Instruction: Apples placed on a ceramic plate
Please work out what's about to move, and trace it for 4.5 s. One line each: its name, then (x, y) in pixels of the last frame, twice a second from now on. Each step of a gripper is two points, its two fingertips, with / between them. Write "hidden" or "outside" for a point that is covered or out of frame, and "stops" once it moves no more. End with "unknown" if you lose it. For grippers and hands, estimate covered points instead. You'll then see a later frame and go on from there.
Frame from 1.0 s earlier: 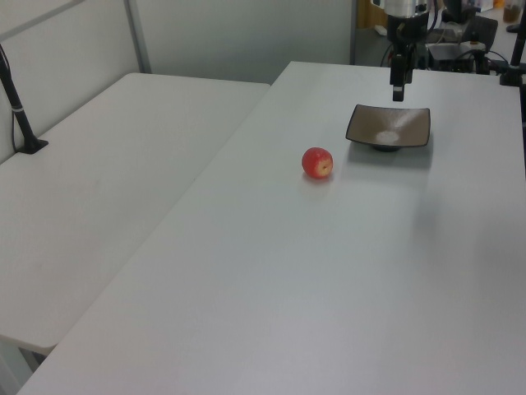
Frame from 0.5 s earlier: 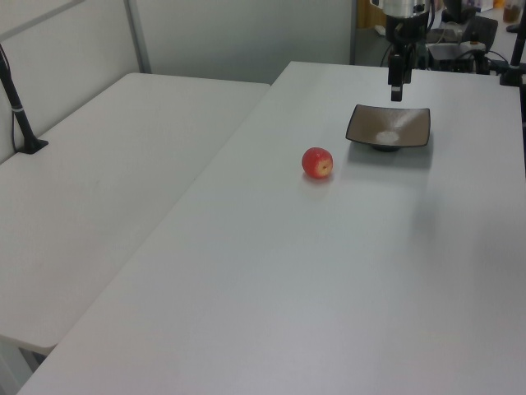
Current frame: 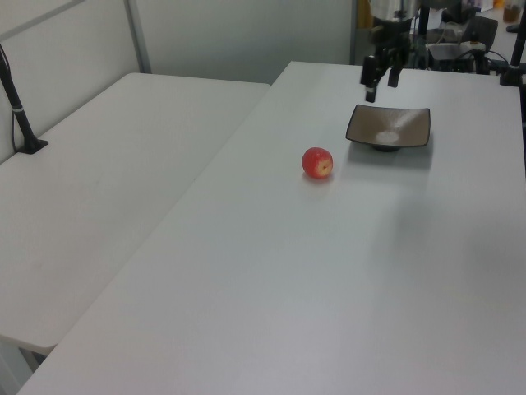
red apple: (317, 163) (317, 163) (317, 163) (317, 163) (317, 162) (312, 132) (338, 109) (363, 111) (395, 115) (389, 125)
gripper: (391, 87)/(371, 101) (360, 103)/(327, 107) (342, 137)/(309, 140) (336, 156)/(304, 160) (330, 160)/(308, 163) (325, 131)/(303, 133) (361, 101)/(340, 105) (383, 104)/(364, 110) (388, 106)/(361, 115) (391, 106)/(363, 116)

